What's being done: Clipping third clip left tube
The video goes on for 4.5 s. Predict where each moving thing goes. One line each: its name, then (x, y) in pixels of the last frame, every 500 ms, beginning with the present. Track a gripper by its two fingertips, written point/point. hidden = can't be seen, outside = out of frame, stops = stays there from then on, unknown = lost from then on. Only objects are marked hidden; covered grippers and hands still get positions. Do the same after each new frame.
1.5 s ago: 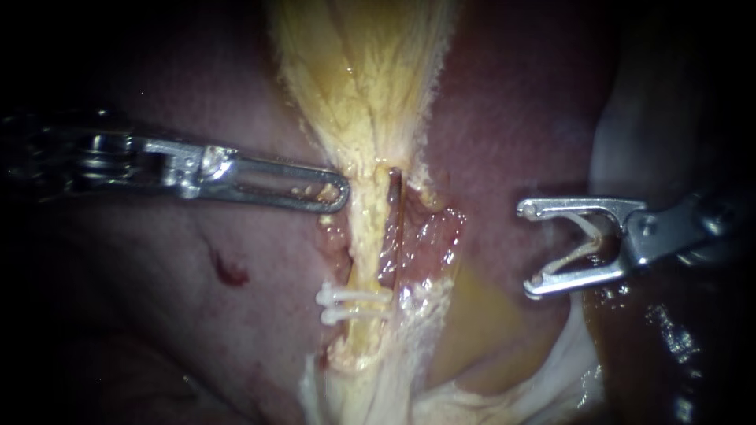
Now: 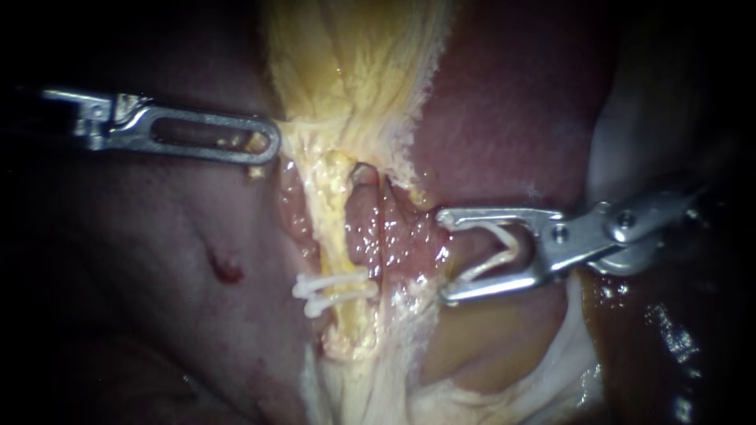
white surgical clip: (486, 254) (415, 252) (394, 238) (370, 249) (331, 267) (314, 267) (319, 231) (332, 228) (333, 238) (339, 230)
pale yellow duct: (338, 248) (339, 249) (338, 249) (338, 249) (331, 249) (324, 249) (339, 242) (350, 241) (352, 246) (357, 243)
right gripper: (439, 218)/(444, 295) (374, 226)/(374, 293) (357, 211)/(359, 272) (332, 221)/(338, 282) (292, 249)/(297, 308) (268, 247)/(280, 307) (274, 209)/(283, 262) (286, 208)/(297, 261) (286, 218)/(298, 274) (294, 209)/(302, 255)

